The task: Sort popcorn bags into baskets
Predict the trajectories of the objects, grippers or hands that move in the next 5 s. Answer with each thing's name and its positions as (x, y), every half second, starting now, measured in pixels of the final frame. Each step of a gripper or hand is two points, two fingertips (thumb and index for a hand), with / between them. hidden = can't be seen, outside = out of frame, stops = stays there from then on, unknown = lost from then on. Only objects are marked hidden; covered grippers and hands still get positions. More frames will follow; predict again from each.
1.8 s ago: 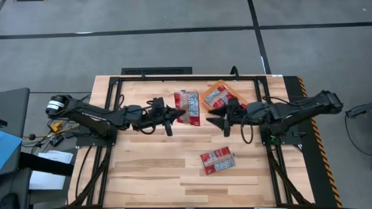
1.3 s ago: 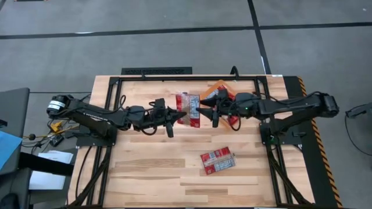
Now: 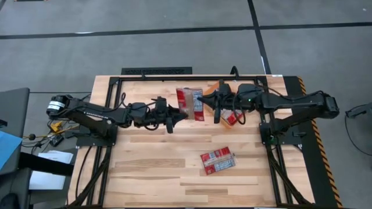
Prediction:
red popcorn bag: (190, 105) (198, 97) (203, 95) (202, 102) (194, 108) (187, 110) (188, 105) (189, 102) (216, 106) (223, 106) (229, 107)
robot's left gripper: (186, 111)/(188, 115) (187, 110)/(188, 110) (185, 99)/(180, 90) (187, 105)/(183, 95) (188, 106)/(184, 96) (188, 108)/(185, 100) (187, 103)/(186, 103) (187, 100)/(187, 100) (216, 103)/(216, 103) (234, 100)/(234, 100) (232, 104)/(233, 105)
robot's right gripper: (198, 98)/(198, 98) (206, 93)/(206, 93) (216, 100)/(216, 100) (214, 104)/(214, 103) (204, 111)/(204, 110) (195, 114)/(195, 114) (196, 113)/(196, 110) (232, 89)/(235, 81) (252, 80)/(255, 73) (248, 87)/(251, 81) (248, 87)/(251, 81)

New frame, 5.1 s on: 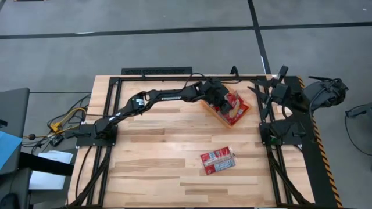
red popcorn bag: (218, 160) (218, 160) (218, 160) (218, 160) (218, 160) (218, 160) (215, 160) (209, 158) (204, 145) (203, 140) (202, 134)
robot's left gripper: (232, 105)/(234, 107) (227, 96)/(231, 102) (202, 110)/(204, 116) (188, 131)/(188, 140) (171, 150)/(173, 159) (163, 153)/(168, 160) (164, 148)/(169, 155) (170, 144)/(175, 151) (180, 142)/(184, 151) (189, 133)/(192, 143) (199, 128)/(199, 139)
robot's right gripper: (248, 87)/(251, 81) (248, 85)/(251, 79) (251, 114)/(252, 109) (238, 151)/(237, 147) (225, 170)/(223, 165) (218, 173)/(216, 161) (215, 164)/(215, 161) (210, 166)/(210, 166) (211, 152)/(211, 152) (214, 145)/(214, 145) (213, 141)/(213, 141)

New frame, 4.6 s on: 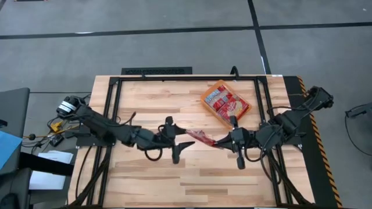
red popcorn bag: (203, 139) (202, 133) (200, 128) (198, 96) (205, 86) (218, 91) stops
robot's left gripper: (192, 132)/(194, 142) (199, 127)/(199, 138) (200, 125)/(200, 126) (198, 95)/(198, 96) (210, 81)/(210, 81) (219, 86)/(219, 87) (215, 88)/(215, 89) (216, 82)/(218, 88) (219, 82)/(220, 87) stops
robot's right gripper: (215, 144)/(215, 144) (212, 139)/(212, 139) (211, 129)/(211, 126) (241, 107)/(241, 102) (245, 103)/(246, 98) (246, 104)/(246, 99) (246, 99)/(247, 95) (246, 100)/(247, 95) (246, 98)/(247, 94) (247, 97)/(248, 93) (248, 94)/(250, 90)

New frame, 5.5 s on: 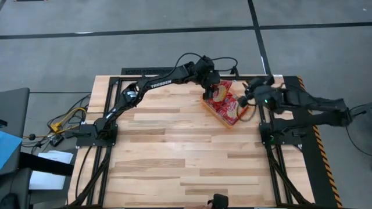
human hand: (205, 208)/(212, 203) (205, 208)/(211, 203) (203, 207)/(209, 200) (202, 207)/(206, 201) (200, 208)/(203, 202) (199, 208)/(201, 203) outside outside outside outside outside
robot's left gripper: (219, 83)/(219, 89) (219, 82)/(219, 89) (218, 79)/(218, 86) (216, 76)/(217, 83) (216, 75)/(218, 81) (209, 76)/(212, 81) (207, 74)/(211, 79) (207, 75)/(210, 80) (205, 76)/(209, 81) stops
robot's right gripper: (244, 83)/(247, 81) (227, 74)/(230, 72) (226, 81)/(229, 78) (227, 84)/(230, 81) (229, 80)/(232, 78) (224, 74)/(226, 73) (223, 82)/(226, 80) (226, 83)/(228, 81) (225, 84)/(227, 82) (225, 87)/(227, 85) (227, 87)/(229, 84)

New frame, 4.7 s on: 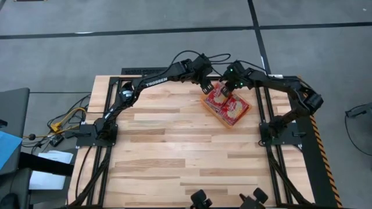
robot's left gripper: (205, 76)/(209, 81) (205, 78)/(209, 83) (207, 83)/(210, 88) (203, 74)/(205, 81) (185, 76)/(187, 83) (158, 97)/(160, 102) (146, 105)/(147, 109) (142, 106)/(143, 111) stops
robot's right gripper: (225, 86)/(227, 84) (228, 89)/(230, 87) (225, 92)/(227, 89) (244, 87)/(245, 83) (271, 97)/(272, 94) (252, 103)/(252, 100) (255, 101)/(256, 98) (258, 104)/(258, 101) (252, 101)/(252, 98) (250, 102)/(251, 100) (244, 100)/(244, 98)

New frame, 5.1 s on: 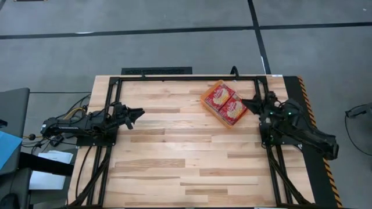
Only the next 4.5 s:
robot's right gripper: (242, 101)/(242, 99) (235, 112)/(234, 111) (234, 116)/(234, 115) stops

